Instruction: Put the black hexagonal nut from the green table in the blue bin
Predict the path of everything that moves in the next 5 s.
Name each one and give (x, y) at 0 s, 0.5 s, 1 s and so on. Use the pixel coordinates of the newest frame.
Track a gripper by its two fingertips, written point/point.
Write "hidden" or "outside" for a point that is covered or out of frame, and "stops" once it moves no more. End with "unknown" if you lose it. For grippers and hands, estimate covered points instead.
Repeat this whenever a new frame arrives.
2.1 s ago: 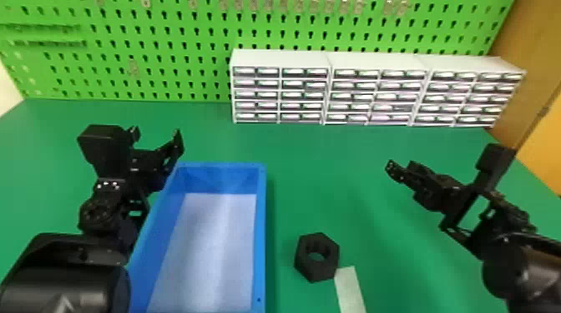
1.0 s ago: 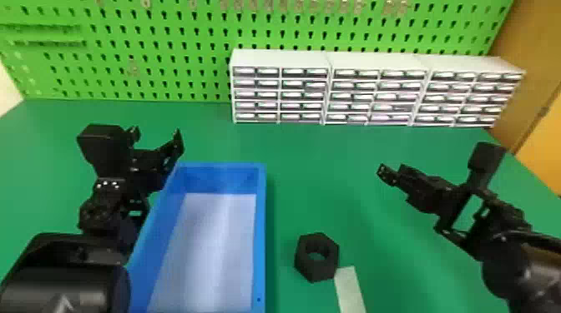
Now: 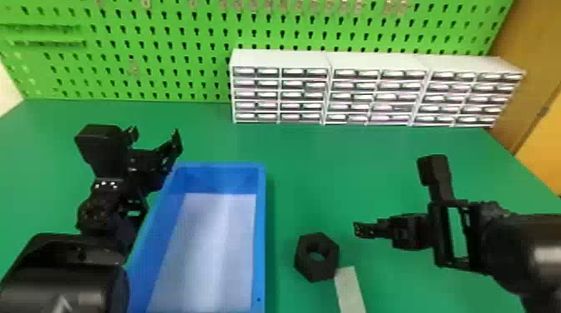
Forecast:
robot's right gripper: (354, 227)/(374, 223) (361, 236)/(384, 232) (350, 229)/(373, 224) (332, 231)/(354, 224) (326, 240)/(348, 232) (327, 244)/(348, 235) (325, 248)/(346, 239) (324, 249)/(345, 240) (324, 251)/(345, 242) stops

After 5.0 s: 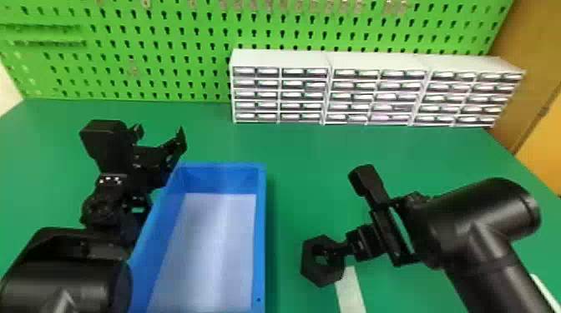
black hexagonal nut: (323, 261) (323, 261) (323, 261) (322, 262) (322, 266) (322, 267) (323, 268) (327, 266) (330, 262) (332, 260) (340, 248)
robot's right gripper: (325, 254)/(346, 245) (324, 253)/(345, 243) (324, 255)/(345, 245) (327, 255)/(348, 246) (327, 256)/(349, 247) (328, 257)/(349, 248) (328, 259)/(349, 249) (330, 258)/(345, 251) (332, 258)/(339, 254) (336, 254)/(343, 250) (343, 245)/(349, 242)

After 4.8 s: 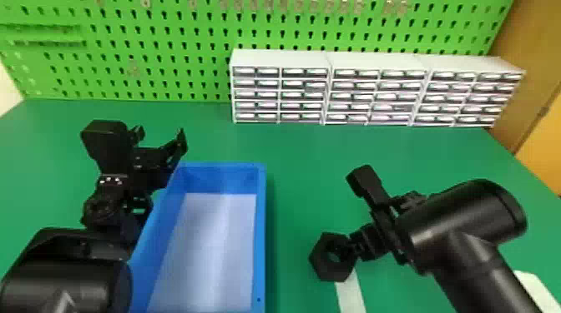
black hexagonal nut: (333, 257) (350, 235) (362, 200) (353, 159) (329, 136) (280, 140) (248, 162) (223, 177) (217, 185) (229, 202) (233, 208)
robot's right gripper: (338, 251)/(344, 248) (355, 230)/(361, 227) (368, 194)/(374, 191) (363, 151)/(370, 148) (338, 123)/(344, 121) (286, 135)/(291, 134) (247, 161)/(252, 159) (228, 173)/(234, 170) (221, 176)/(228, 173) (216, 184)/(239, 174) (221, 183)/(243, 173)

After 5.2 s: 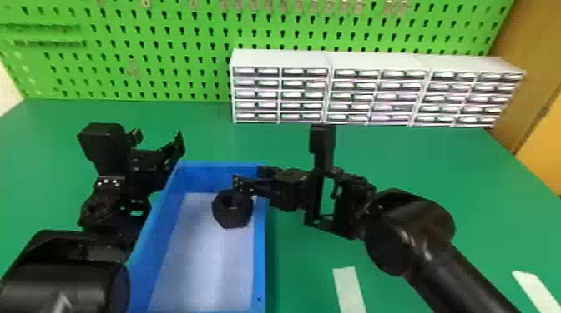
robot's left gripper: (140, 130)/(177, 131) (141, 130)/(177, 132) (135, 128)/(172, 129) (125, 127)/(162, 128) (122, 130)/(159, 129) (138, 141)/(171, 138) (144, 146)/(176, 143) (148, 146)/(180, 143) (152, 145)/(184, 143) stops
robot's right gripper: (233, 178)/(254, 170) (302, 163)/(321, 162) (372, 170)/(392, 173) (417, 173)/(437, 178) (441, 170)/(461, 177) (440, 174)/(459, 181) (443, 175)/(465, 180) (441, 180)/(465, 183) (420, 183)/(442, 184) (417, 183)/(439, 183) (416, 183)/(437, 183)

